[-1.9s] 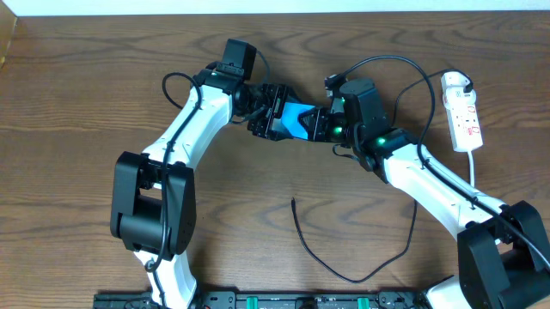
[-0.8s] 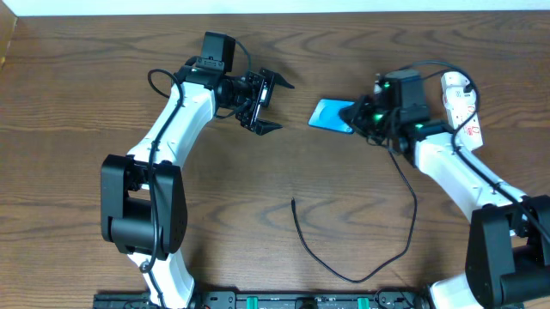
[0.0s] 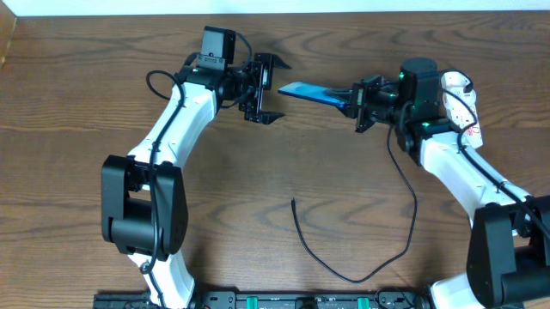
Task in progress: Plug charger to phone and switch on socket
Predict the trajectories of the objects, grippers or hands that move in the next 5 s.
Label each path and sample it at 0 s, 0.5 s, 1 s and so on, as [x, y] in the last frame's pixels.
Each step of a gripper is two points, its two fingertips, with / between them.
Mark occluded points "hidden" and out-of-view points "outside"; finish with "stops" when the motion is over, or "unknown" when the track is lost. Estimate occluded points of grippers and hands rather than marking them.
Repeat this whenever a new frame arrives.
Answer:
blue-screen smartphone: [315, 94] [307, 96] [308, 94] [308, 93] [306, 94] stops
robot's left gripper: [285, 110]/[290, 68] [293, 109]/[300, 66] [298, 111]/[308, 70] [296, 110]/[307, 70] [294, 109]/[305, 69] [295, 102]/[302, 76] [296, 102]/[302, 77] [297, 98]/[301, 80] [298, 92]/[299, 86] stops
robot's right gripper: [324, 94]/[324, 94] [314, 96]/[314, 96] [314, 94]/[314, 94] [315, 93]/[315, 93] [308, 96]/[308, 96] [309, 96]/[309, 96] [308, 91]/[308, 91] [309, 90]/[309, 91] [306, 92]/[306, 93] [307, 91]/[306, 94] [308, 74]/[303, 106]

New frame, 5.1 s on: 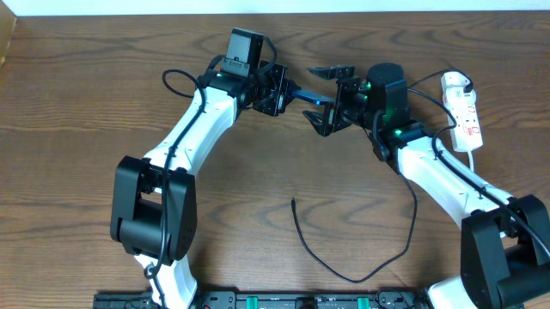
blue-screen smartphone: [303, 94] [276, 88] [247, 84] [210, 80] [181, 78] stops
robot's left gripper: [298, 90]/[299, 89] [271, 80]/[271, 78] [252, 72]/[253, 71] [213, 63]/[213, 63] [190, 62]/[190, 61] stops
robot's right gripper: [308, 70]/[303, 110] [310, 65]/[311, 105] [314, 92]/[330, 122] [312, 102]/[337, 121] [300, 104]/[332, 116] [288, 120]/[331, 119] [292, 147]/[335, 141] [264, 155]/[305, 147] [268, 182]/[308, 174] [271, 203]/[309, 196] [271, 211]/[308, 205]

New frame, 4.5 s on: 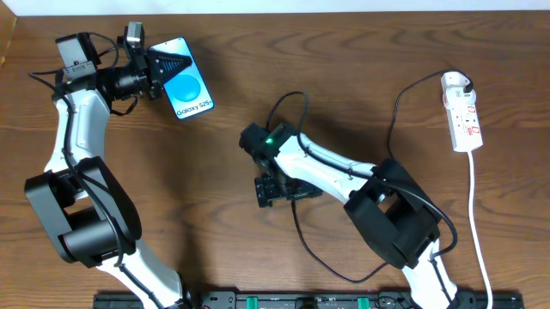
black charger cable: [406, 182] [406, 182] [406, 182] [406, 182] [406, 182] [406, 182] [406, 182] [405, 182] [405, 182] [401, 182] [387, 185]
robot's right gripper: [271, 203]/[309, 196] [271, 211]/[308, 205] [273, 220]/[303, 216] [277, 221]/[299, 217] [277, 220]/[298, 217] [279, 213]/[298, 211] [287, 211]/[292, 211] [288, 211]/[292, 211] [290, 211]/[290, 211] [281, 195]/[281, 195] [251, 147]/[251, 147]

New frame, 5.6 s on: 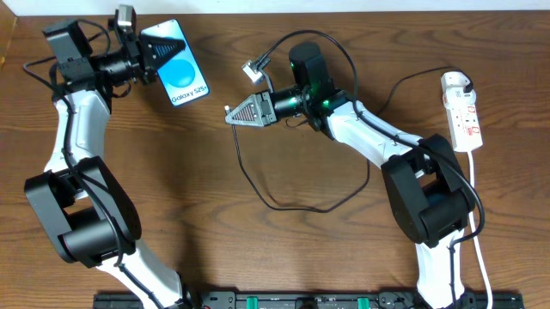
blue-screen smartphone: [175, 63] [169, 44] [177, 42] [184, 40] [189, 41] stops
black charger cable: [362, 187] [352, 182] [344, 178] [338, 174] stops
robot's left gripper: [183, 44]/[183, 43] [174, 20]/[174, 20] [191, 20]/[190, 20] [194, 21]/[194, 20] [201, 22]/[201, 21] stops
robot's right gripper: [227, 120]/[227, 120] [219, 111]/[219, 111] [208, 122]/[208, 122] [205, 113]/[205, 113] [204, 110]/[204, 110] [206, 106]/[206, 106] stops

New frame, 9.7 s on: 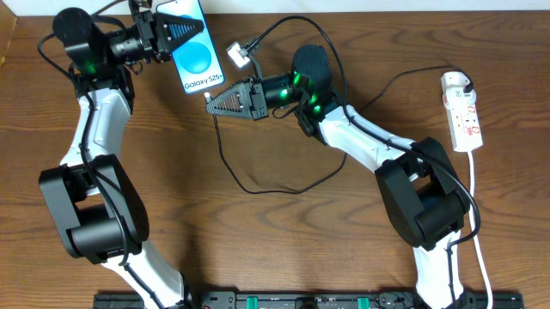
blue-screen smartphone: [191, 45] [190, 45] [190, 44] [197, 44] [204, 44] [199, 44] [199, 44] [194, 40] stops
robot's left gripper: [202, 26]/[202, 25] [201, 23]/[201, 23] [202, 23]/[202, 23] [208, 23]/[208, 23] [217, 24]/[217, 24] [207, 23]/[207, 23] [213, 24]/[213, 24] [205, 16]/[205, 16] [201, 15]/[201, 15] [201, 16]/[201, 16] [205, 18]/[205, 18]
robot's right gripper: [208, 110]/[208, 110] [210, 112]/[210, 112] [214, 106]/[214, 106] [214, 108]/[214, 108] [215, 107]/[215, 107] [221, 102]/[221, 102] [219, 103]/[219, 103] [217, 104]/[217, 104] [217, 104]/[217, 104] [216, 101]/[216, 101] [216, 99]/[216, 99]

